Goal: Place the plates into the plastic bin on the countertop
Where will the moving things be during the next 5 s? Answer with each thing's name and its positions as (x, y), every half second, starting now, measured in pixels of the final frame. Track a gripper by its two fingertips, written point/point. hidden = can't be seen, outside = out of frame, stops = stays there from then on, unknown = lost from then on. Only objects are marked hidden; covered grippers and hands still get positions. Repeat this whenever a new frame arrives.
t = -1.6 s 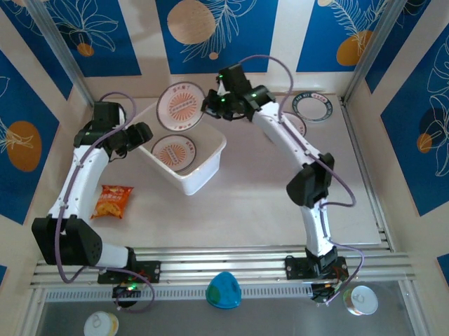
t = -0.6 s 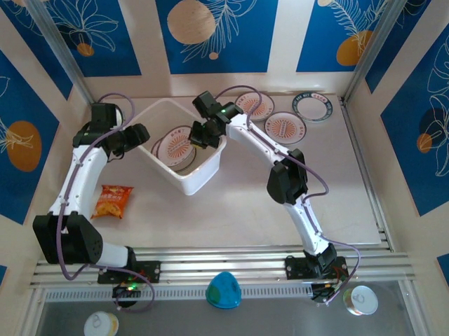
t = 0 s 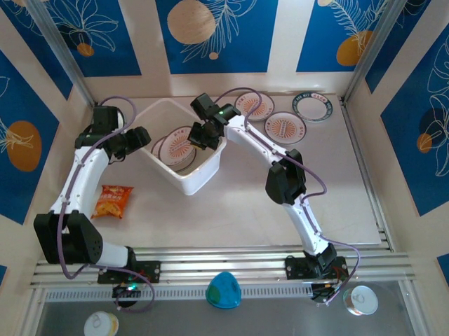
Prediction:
white plastic bin: (179, 146) (179, 146) (179, 146) (179, 146) (179, 146) (179, 146) (179, 146) (185, 152) stops
orange sunburst plate: (177, 146) (177, 147) (176, 149) (175, 151) (174, 152) (174, 152) (174, 152) (180, 157) stops
robot's left gripper: (130, 147)/(146, 139) (130, 150)/(146, 141) (131, 152)/(147, 143) (132, 153)/(148, 145) (133, 156)/(149, 148) (139, 158)/(155, 151) (149, 159)/(159, 155) (152, 160)/(158, 157) (151, 159)/(161, 155) (147, 153)/(163, 148) (147, 153)/(163, 148)
robot's right gripper: (195, 146)/(195, 146) (195, 146)/(196, 146) (194, 146)/(195, 147) (192, 145)/(197, 147) (191, 146)/(199, 149) (228, 119)/(245, 123) (264, 130)/(280, 135) (282, 134)/(295, 141) (296, 143)/(305, 152) (297, 140)/(304, 148) (297, 137)/(303, 145)

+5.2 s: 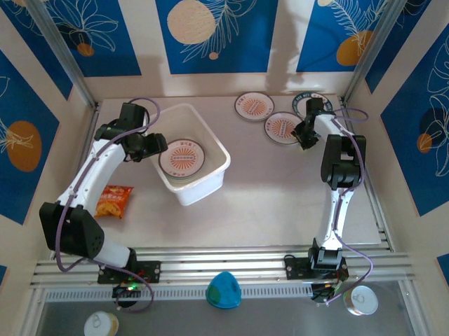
white plastic bin: (187, 153) (187, 153) (187, 153) (187, 153) (191, 153) (200, 151) stops
orange sunburst plate: (182, 158) (182, 158) (182, 158) (182, 158) (185, 158) (192, 158) (194, 157) stops
orange sunburst plate: (285, 128) (284, 127) (282, 131) (283, 128) (284, 119) (286, 106) (255, 110) (224, 114) (201, 123) (195, 137) (194, 147)
robot's left gripper: (147, 153)/(163, 148) (147, 153)/(163, 148) (148, 156)/(164, 150) (151, 159)/(167, 153) (157, 162)/(173, 157) (173, 165)/(188, 161) (179, 163)/(196, 160) (146, 146)/(163, 140) (142, 144)/(159, 137) stops
robot's right gripper: (296, 138)/(301, 145) (296, 139)/(298, 141) (295, 140)/(296, 141) (297, 137)/(297, 138) (302, 130)/(302, 131) (301, 117)/(302, 117) (283, 122)/(283, 122) (245, 123)/(245, 124) (217, 127)/(217, 127) (212, 139)/(212, 140) (211, 148)/(212, 148)

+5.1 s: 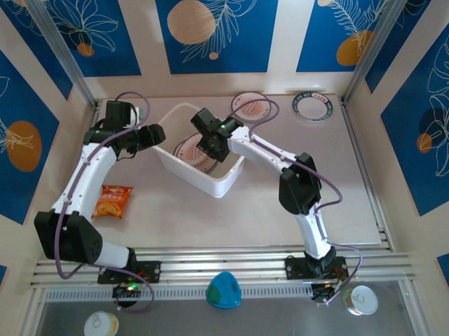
robot's left gripper: (145, 143)/(161, 136) (146, 146)/(162, 140) (145, 148)/(162, 142) (146, 149)/(162, 142) (155, 152)/(171, 145) (154, 147)/(171, 141) (151, 143)/(168, 138) (152, 144)/(170, 139) stops
robot's right gripper: (211, 151)/(212, 152) (210, 156)/(210, 156) (210, 160)/(216, 165) (205, 153)/(218, 160) (232, 127)/(248, 134) (272, 115)/(282, 124) (268, 120)/(275, 127) (266, 116)/(271, 122) (265, 113)/(270, 120) (263, 114)/(268, 120) (261, 112)/(266, 118)

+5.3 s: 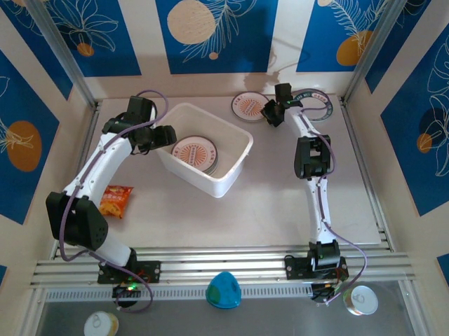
orange sunburst plate: (251, 106) (249, 106) (251, 111) (261, 123) (275, 122) (283, 116) (259, 105) (208, 122) (194, 141) (194, 145) (194, 149)
robot's left gripper: (155, 144)/(173, 139) (155, 144)/(173, 139) (155, 144)/(173, 139) (155, 146)/(172, 140) (149, 153)/(167, 147) (147, 154)/(165, 148) (147, 153)/(165, 147) (148, 143)/(166, 138) (148, 144)/(166, 139) (146, 144)/(164, 139) (146, 148)/(163, 142)
robot's right gripper: (262, 114)/(265, 117) (262, 115)/(263, 116) (265, 119)/(265, 119) (275, 129)/(276, 129) (291, 131)/(291, 131) (302, 128)/(303, 128) (287, 116)/(287, 116) (235, 120)/(236, 121) (216, 138)/(216, 139) (212, 145)/(212, 146) (209, 152)/(209, 152)

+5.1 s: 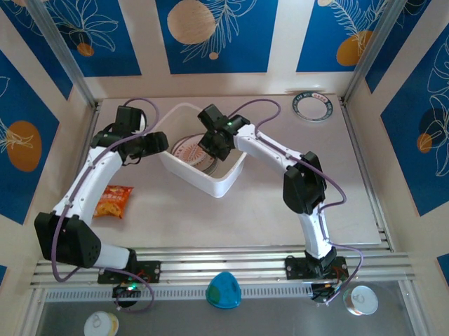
robot's right gripper: (209, 152)/(209, 152) (208, 155)/(209, 155) (209, 159)/(215, 165) (212, 146)/(222, 153) (241, 132)/(252, 139) (299, 135)/(306, 144) (311, 144)/(316, 153) (316, 127)/(319, 137) (313, 125)/(315, 135) (311, 119)/(312, 128) (311, 116)/(312, 123)

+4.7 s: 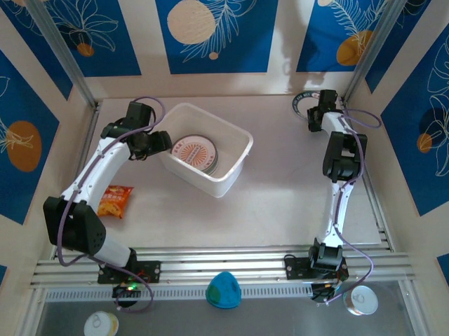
green-rimmed white plate: (312, 106) (308, 113) (303, 120) (297, 125) (285, 127) (268, 119) (228, 121) (202, 135) (194, 145) (193, 150) (193, 153)
robot's right gripper: (311, 116)/(312, 124) (311, 119)/(311, 122) (311, 128)/(311, 128) (298, 147)/(298, 148) (294, 144)/(294, 144) (281, 133)/(281, 133) (238, 133)/(238, 134) (216, 141)/(217, 142) (208, 151)/(208, 152) (205, 155)/(209, 158) (202, 157)/(215, 164)

